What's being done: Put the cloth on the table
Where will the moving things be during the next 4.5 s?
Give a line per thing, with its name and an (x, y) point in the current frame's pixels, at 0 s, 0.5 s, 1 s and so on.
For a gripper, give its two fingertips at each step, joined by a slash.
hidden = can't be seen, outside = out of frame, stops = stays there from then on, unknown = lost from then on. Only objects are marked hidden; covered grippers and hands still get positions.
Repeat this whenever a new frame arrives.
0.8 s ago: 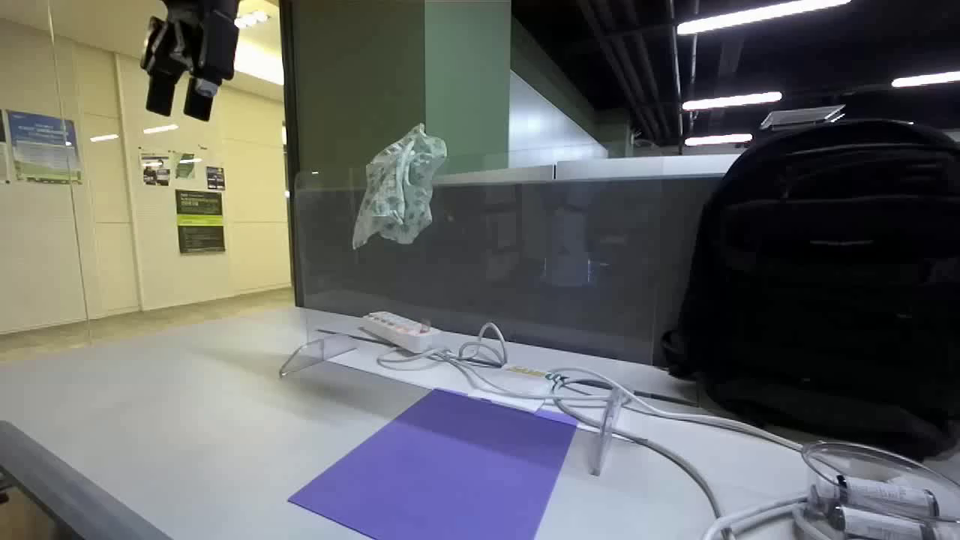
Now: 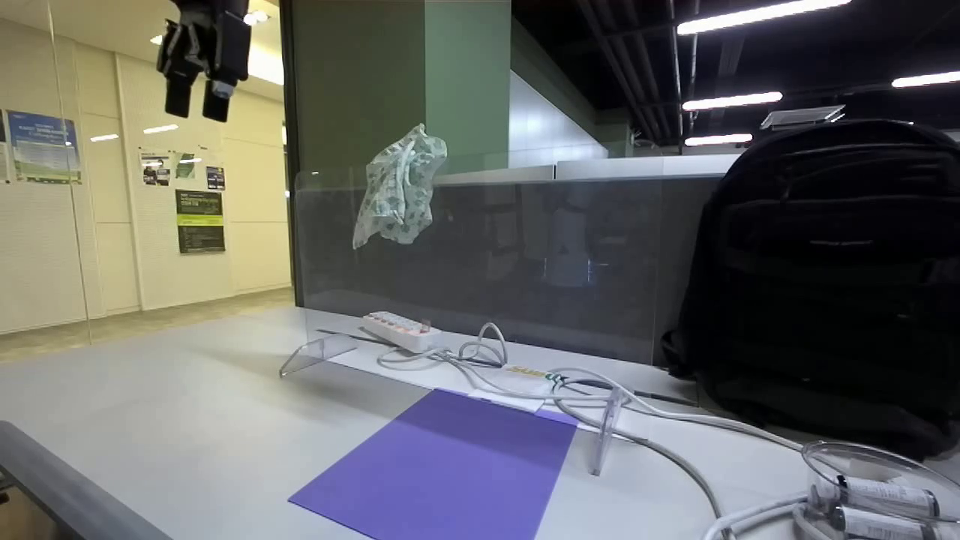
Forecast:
green patterned cloth: (399, 187) (399, 187) (399, 187) (399, 187) (399, 189) (398, 190) (398, 192) (385, 225) (350, 284) (294, 426)
black two-finger gripper: (177, 116)/(214, 120) (311, 103)/(353, 96) (359, 112)/(402, 103) (396, 123)/(448, 116) (403, 137)/(448, 133) (403, 152)/(435, 150) (403, 168)/(423, 168) (374, 191)/(386, 191) (344, 221)/(354, 222) (329, 246)/(355, 251)

